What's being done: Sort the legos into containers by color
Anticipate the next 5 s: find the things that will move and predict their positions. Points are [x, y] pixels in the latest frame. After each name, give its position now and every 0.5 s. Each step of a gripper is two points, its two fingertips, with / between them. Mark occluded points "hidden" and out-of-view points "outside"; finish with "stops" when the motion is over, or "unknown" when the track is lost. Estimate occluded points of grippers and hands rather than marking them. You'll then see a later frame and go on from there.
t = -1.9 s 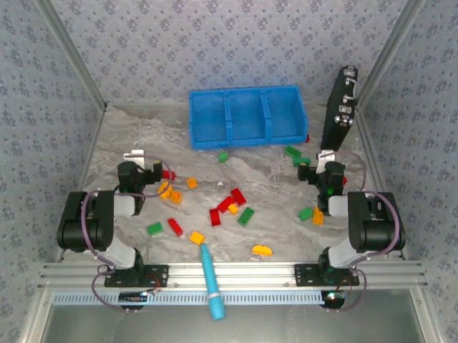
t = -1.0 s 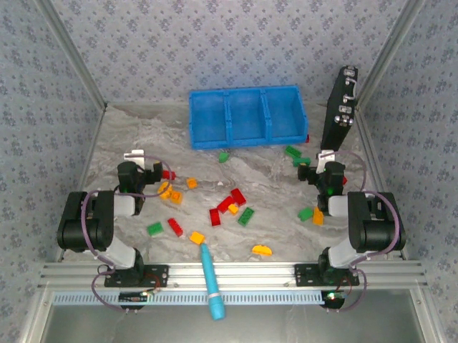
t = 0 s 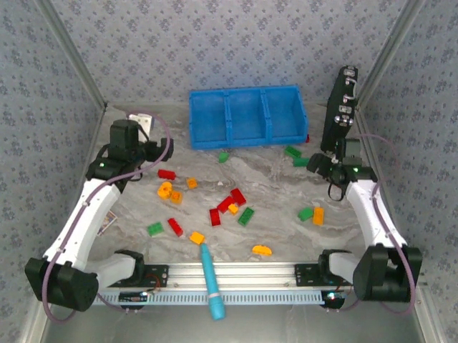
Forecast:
blue three-compartment bin: [248, 117] [248, 117] [248, 117] [248, 117] [248, 117] [248, 117] [248, 117] [246, 117] [237, 116] [227, 115] [223, 114]
rounded red lego: hidden hidden [340, 181] [340, 181] [340, 181] [317, 160] [295, 140] [276, 124] [273, 123] [269, 122] [267, 121]
robot's left gripper: [139, 139]/[167, 142] [144, 153]/[171, 157] [145, 155]/[172, 160] [147, 158]/[174, 163] [149, 156]/[175, 161] [147, 145]/[173, 148] [162, 131]/[187, 129] [176, 129]/[196, 127] [186, 128]/[192, 127] [170, 128]/[175, 127] [161, 129]/[179, 125]
robot's right gripper: [314, 164]/[334, 175] [335, 184]/[350, 201] [339, 176]/[352, 193] [338, 171]/[349, 184] [340, 175]/[346, 181] [320, 125]/[330, 129] [285, 107]/[294, 108] [272, 111]/[287, 110] [282, 106]/[301, 104] [299, 113]/[317, 114] [295, 128]/[312, 130]

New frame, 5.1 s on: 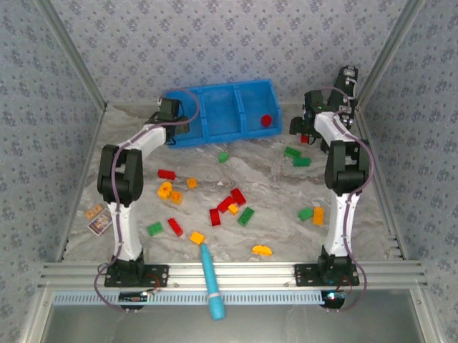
rounded red lego: [266, 121] [266, 121] [266, 121] [266, 121] [264, 122] [259, 125] [254, 127] stops
square red lego: [305, 139] [305, 139] [305, 139] hidden hidden hidden [268, 119] stops
robot's left gripper: [162, 127]/[181, 124] [149, 95]/[174, 93] [125, 118]/[153, 114] [109, 139]/[141, 135] [105, 142]/[137, 138] [117, 148]/[146, 145] [174, 158]/[196, 159] [210, 155]/[230, 159] [213, 158]/[230, 161] [219, 155]/[230, 157] [219, 151]/[227, 153]
robot's right gripper: [295, 131]/[311, 133] [298, 134]/[313, 136] [302, 137]/[310, 138] [297, 129]/[303, 129] [264, 95]/[270, 94] [254, 108]/[263, 107] [260, 104]/[272, 102] [297, 141]/[312, 141] [297, 156]/[311, 159] [297, 157]/[311, 160] [303, 163]/[321, 169]

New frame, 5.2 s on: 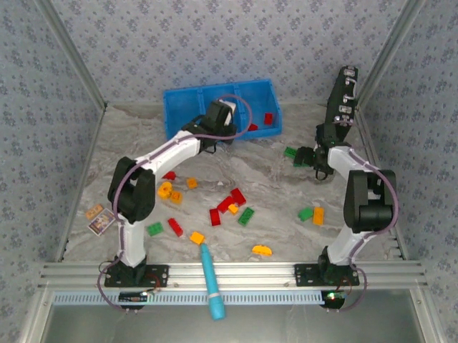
long green lego brick: [301, 162] [301, 162] [301, 162] [301, 162] [301, 160] [299, 152] hidden hidden hidden hidden hidden
robot's left gripper: [223, 129]/[231, 131] [225, 104]/[233, 106] [225, 110]/[233, 112] [219, 113]/[232, 116] [207, 114]/[221, 118] [149, 145]/[168, 147] [127, 166]/[150, 166] [130, 167]/[152, 167] stops
robot's right gripper: [300, 160]/[321, 167] [295, 158]/[317, 164] [292, 157]/[314, 161] [290, 159]/[310, 161] [296, 162]/[310, 163] [285, 137]/[301, 137] [232, 106]/[247, 102] [223, 115]/[237, 111] [218, 117]/[233, 113] [221, 120]/[237, 114] [268, 129]/[289, 126]

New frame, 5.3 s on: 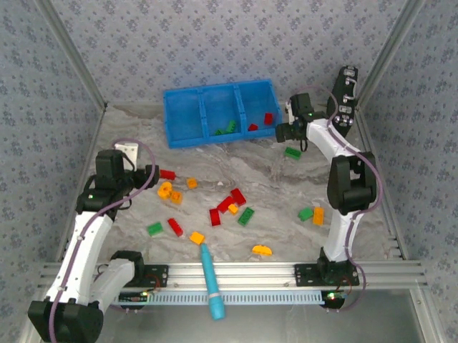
long green lego brick: [293, 152] [293, 152] [293, 154] [292, 156] [289, 152] [250, 119] [235, 117] [226, 118] [218, 119] stops
robot's left gripper: [132, 168]/[154, 168] [132, 168]/[154, 169] [134, 169]/[155, 169] [136, 172]/[158, 172] [137, 172]/[158, 172] [136, 173]/[157, 173] [143, 176]/[162, 169] [151, 179]/[168, 169] [154, 180]/[169, 170] [158, 178]/[167, 172] [157, 178]/[170, 170]
robot's right gripper: [282, 135]/[303, 132] [281, 149]/[301, 143] [283, 154]/[297, 148] [284, 155]/[292, 151] [281, 148]/[288, 146] [242, 110]/[248, 108] [227, 105]/[233, 102] [217, 103]/[225, 100] [215, 109]/[226, 105] [221, 107]/[232, 102] [228, 123]/[239, 118]

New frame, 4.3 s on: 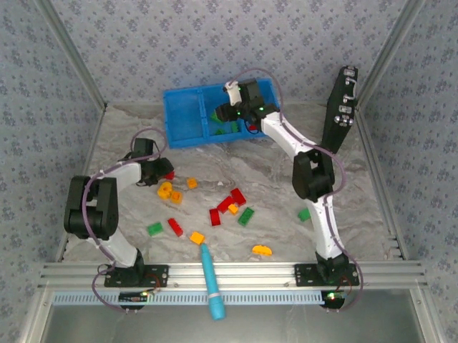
long red lego brick: [167, 174] [165, 175] [164, 176] [166, 161] [168, 141] [171, 136] [174, 137] [177, 138] [177, 138] [193, 130] [216, 125]
robot's left gripper: [157, 177]/[169, 169] [157, 178]/[168, 171] [157, 178]/[169, 171] [160, 174]/[166, 171] [164, 135]/[169, 131] [165, 131]/[170, 127] [170, 135]/[174, 131] [172, 137]/[176, 132] [172, 137]/[176, 132] [162, 145]/[174, 132] [119, 170]/[135, 153]
robot's right gripper: [219, 111]/[230, 106] [226, 119]/[237, 114] [228, 122]/[239, 116] [229, 129]/[240, 123] [221, 138]/[231, 130] [188, 154]/[198, 139] [179, 147]/[189, 134] [174, 146]/[180, 137] [175, 144]/[178, 141] [187, 138]/[190, 135] [245, 108]/[250, 106]

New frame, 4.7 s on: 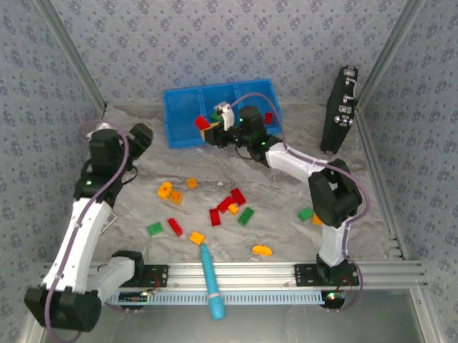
long red lego brick: [203, 124] [225, 125] [248, 125] [262, 125] stops
rounded orange lego: [165, 190] [165, 190] [165, 190] [165, 190] [167, 189] [170, 184] [172, 173] [174, 140] [184, 127] [191, 122] [179, 124]
robot's left gripper: [133, 145]/[147, 129] [129, 191]/[144, 175] [146, 201]/[161, 185] [158, 199]/[173, 183] [162, 193]/[176, 179] [166, 187]/[177, 177] [168, 181]/[178, 173] [166, 139]/[176, 132] [185, 125]/[194, 119] [186, 118]/[198, 110] [186, 117]/[198, 108]
robot's right gripper: [202, 132]/[206, 129] [265, 99]/[270, 98] [260, 114]/[269, 112] [255, 118]/[266, 115] [272, 127]/[288, 125] [302, 167]/[320, 173] [312, 195]/[329, 207] [313, 196]/[329, 208] [313, 198]/[329, 211] [312, 206]/[328, 218] [312, 209]/[325, 219]

